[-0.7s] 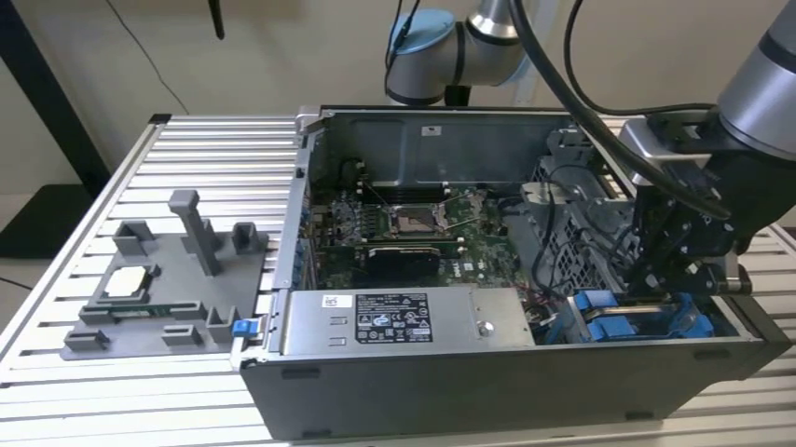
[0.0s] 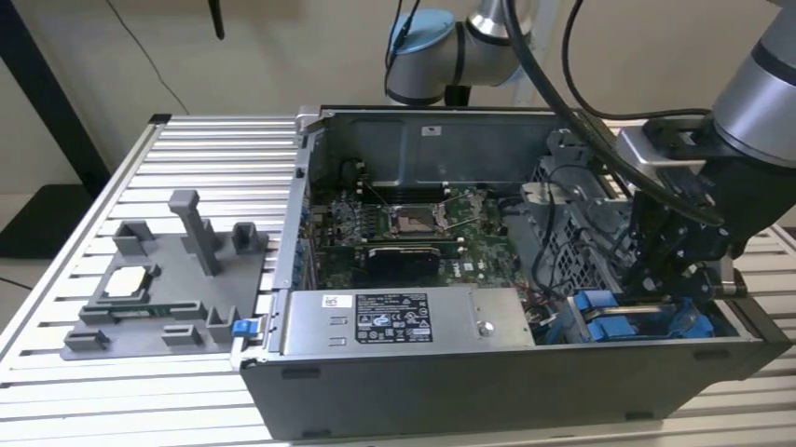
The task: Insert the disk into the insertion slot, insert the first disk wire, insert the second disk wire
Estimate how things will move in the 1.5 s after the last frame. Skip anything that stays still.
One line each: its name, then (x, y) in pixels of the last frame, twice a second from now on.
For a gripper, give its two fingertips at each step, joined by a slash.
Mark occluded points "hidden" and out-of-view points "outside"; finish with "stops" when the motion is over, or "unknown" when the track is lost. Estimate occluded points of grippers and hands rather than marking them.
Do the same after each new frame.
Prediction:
gripper: (634, 288)/(634, 288) (628, 239)/(667, 314) (636, 225)/(679, 301) (643, 214)/(688, 290)

